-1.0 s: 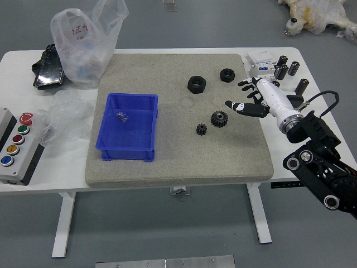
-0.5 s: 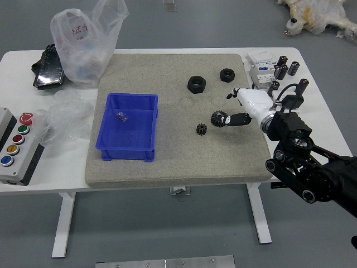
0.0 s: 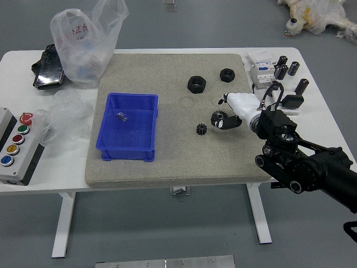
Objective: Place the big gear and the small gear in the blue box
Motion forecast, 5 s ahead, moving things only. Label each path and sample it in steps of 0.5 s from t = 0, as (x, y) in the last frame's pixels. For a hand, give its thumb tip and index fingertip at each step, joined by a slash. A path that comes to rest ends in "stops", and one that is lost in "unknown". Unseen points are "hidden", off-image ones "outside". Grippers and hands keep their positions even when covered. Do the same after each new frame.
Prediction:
big black gear: (219, 119) (219, 118) (213, 118) (170, 108) (134, 122) (133, 122) (126, 111) stops
small black gear: (201, 130) (201, 130) (201, 130) (201, 130) hidden (201, 130) (201, 130) (201, 130) (199, 129) (192, 127) (153, 117)
white and black robot hand: (215, 123)/(219, 103) (216, 128)/(220, 110) (213, 127)/(214, 110) (171, 117)/(170, 98) (137, 134)/(133, 111) (142, 125)/(138, 97) (164, 113)/(164, 79) (194, 129)/(196, 104) (194, 136)/(196, 116) (190, 132)/(189, 119) (152, 124)/(149, 111)

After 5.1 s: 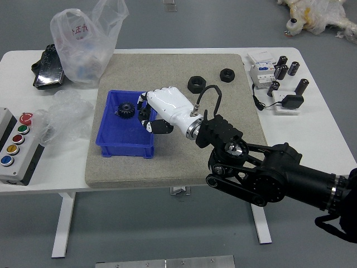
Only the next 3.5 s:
small black gear: (143, 114) (144, 123) (147, 130) stops
white and black robot hand: (143, 122)/(139, 108) (135, 126)/(131, 110) (143, 116)/(139, 99) (192, 105)/(188, 84) (240, 105)/(230, 79) (261, 100)/(250, 76) (270, 95)/(260, 70) (276, 92)/(266, 68)

